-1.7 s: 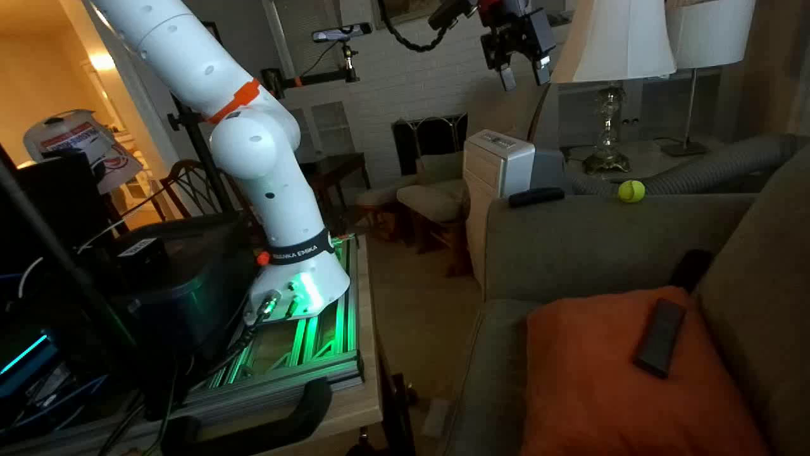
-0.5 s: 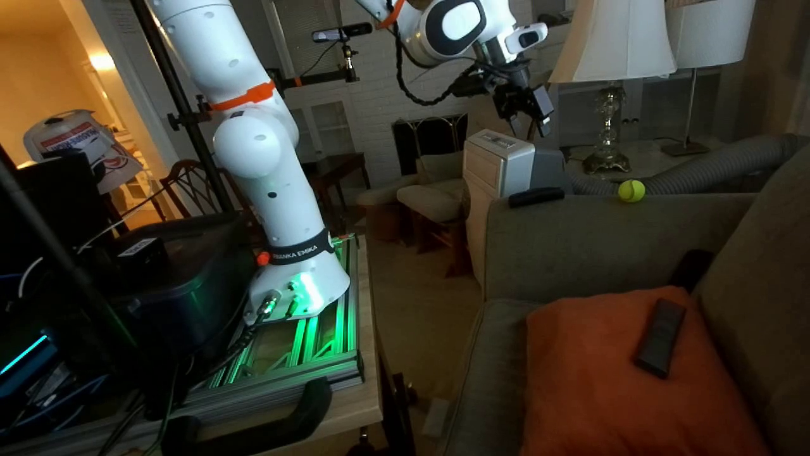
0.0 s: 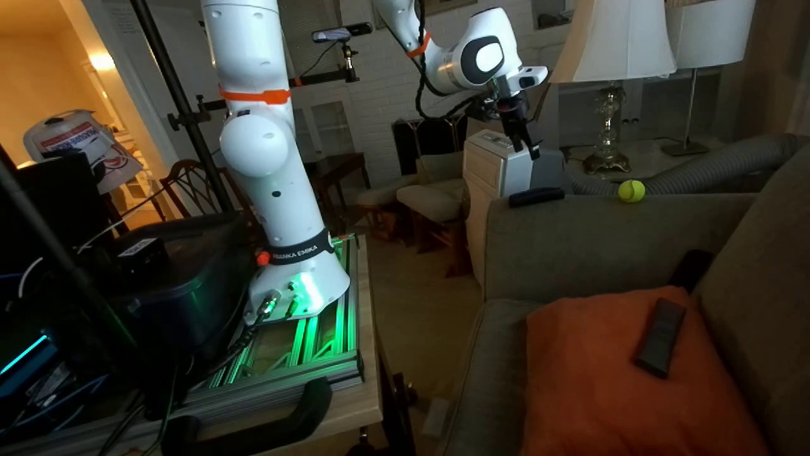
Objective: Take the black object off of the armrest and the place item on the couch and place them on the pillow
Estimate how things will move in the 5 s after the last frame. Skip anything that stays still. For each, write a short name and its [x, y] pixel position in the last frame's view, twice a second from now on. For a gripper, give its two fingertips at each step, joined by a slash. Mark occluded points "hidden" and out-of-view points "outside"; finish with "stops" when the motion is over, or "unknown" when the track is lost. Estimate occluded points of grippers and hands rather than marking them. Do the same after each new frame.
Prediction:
gripper: [536, 158]/[520, 152] [538, 161]/[522, 153] [539, 164]/[523, 155] [544, 186]/[526, 175] [549, 185]/[532, 174] [547, 171]/[530, 161] [543, 166]/[526, 159] [528, 185]/[516, 177] [529, 195]/[519, 189] [535, 197]/[523, 192] [538, 197]/[527, 190]

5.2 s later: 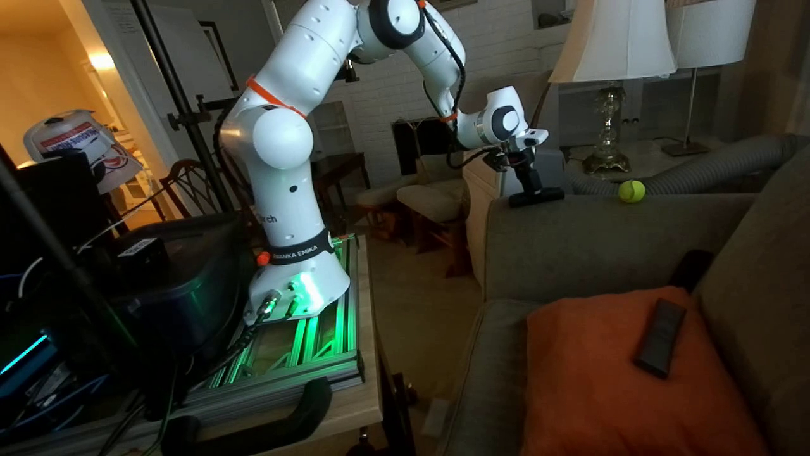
black rectangular case: [537, 196] [537, 196] [539, 194] [537, 192] [533, 192] [535, 194] [547, 223] [561, 260] [575, 281] [588, 295] [602, 309]
gripper: [539, 199]/[529, 192] [536, 206]/[529, 200] [538, 203]/[533, 199] [538, 204]/[536, 204] [526, 206]/[527, 204] [529, 203]/[530, 199] [557, 242]/[559, 236] [564, 272]/[565, 261] [573, 311]/[572, 298] [598, 322]/[595, 308] [611, 316]/[602, 296]

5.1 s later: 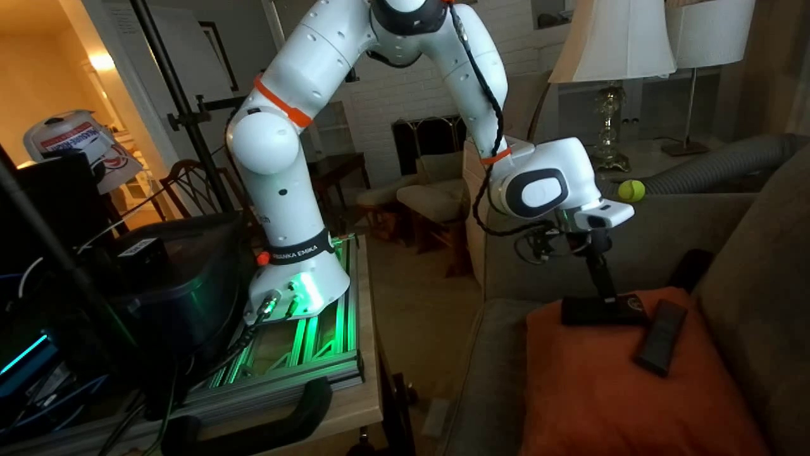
gripper: [613, 312]/[605, 293] [596, 267]/[602, 265] [504, 280]/[540, 291] [387, 312]/[448, 341] [359, 320]/[421, 356] [349, 353]/[416, 381] [335, 455]/[417, 455] outside/[486, 447] outside/[500, 436] outside/[498, 444] outside

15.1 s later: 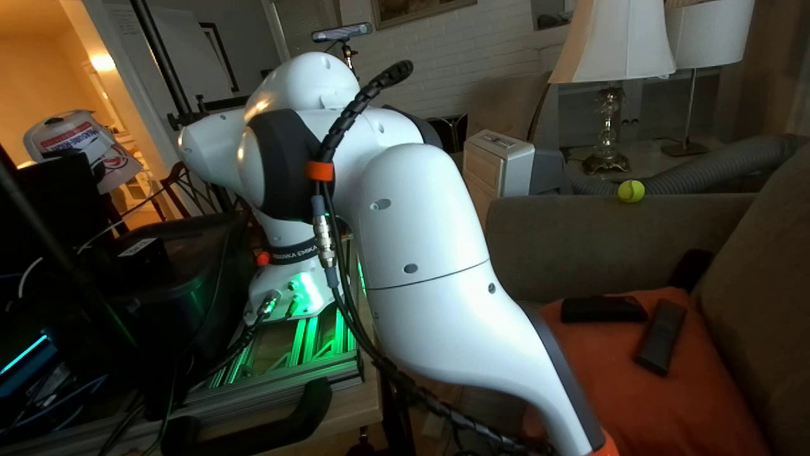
gripper: outside outside outside [526, 443]/[529, 445] [549, 420]/[552, 421] [577, 389]/[580, 391] [592, 370]/[595, 371] [602, 349]/[605, 350] [602, 343]/[616, 349] [595, 345]/[636, 362] [592, 371]/[643, 388]

